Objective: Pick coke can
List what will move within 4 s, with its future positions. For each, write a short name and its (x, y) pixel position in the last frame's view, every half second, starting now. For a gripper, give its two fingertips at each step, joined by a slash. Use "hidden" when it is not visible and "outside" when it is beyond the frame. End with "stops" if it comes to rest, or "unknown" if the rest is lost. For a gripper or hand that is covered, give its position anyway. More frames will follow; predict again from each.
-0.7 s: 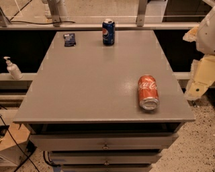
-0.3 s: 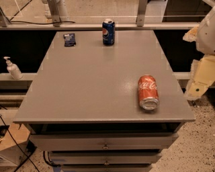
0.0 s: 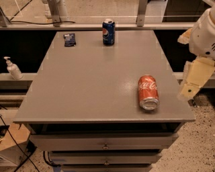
red coke can: (148, 92) (148, 92) (148, 92) (148, 92) (148, 92) (146, 91) (144, 89) (145, 79) (149, 64)
robot gripper: (183, 98)/(179, 40) (166, 99)/(170, 48) (156, 97)/(168, 57) (149, 97)/(167, 66) (141, 100)/(162, 73) (140, 99)/(156, 79) (139, 99)/(149, 86) (144, 90)/(154, 78) (149, 77)/(159, 66)

